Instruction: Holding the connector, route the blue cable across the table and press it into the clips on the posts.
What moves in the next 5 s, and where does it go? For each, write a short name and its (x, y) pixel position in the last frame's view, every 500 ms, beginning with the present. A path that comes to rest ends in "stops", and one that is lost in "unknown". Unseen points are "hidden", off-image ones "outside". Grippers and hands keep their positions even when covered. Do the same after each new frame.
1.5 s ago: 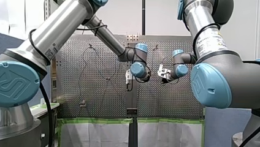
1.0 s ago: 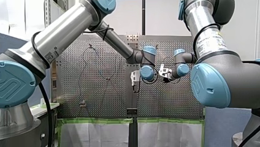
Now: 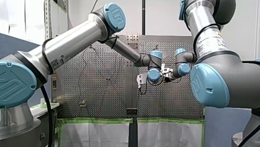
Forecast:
blue cable with connector: (113, 71) (113, 71) (113, 71) (113, 71) (113, 71) (114, 70) (114, 69) (115, 67) stops
robot's left gripper: (155, 79) (154, 79) (153, 83) (152, 82) (152, 81) (153, 77) (156, 69) (156, 62) (152, 58) (153, 54) (152, 52)
robot's right gripper: (165, 80) (165, 80) (165, 80) (165, 80) (164, 80) (164, 78) (165, 65) (167, 50) (167, 49) (167, 48) (167, 45)

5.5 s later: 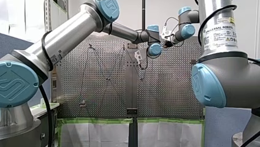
robot's left gripper: (150, 51) (148, 49) (148, 52) (149, 54) (152, 54) (154, 50) (152, 40) (145, 31) (136, 23) (134, 21) (133, 29)

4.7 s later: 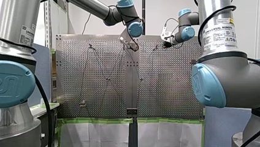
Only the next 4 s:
robot's left gripper: (134, 25) (132, 32) (131, 46) (126, 67) (119, 82) (114, 89) stops

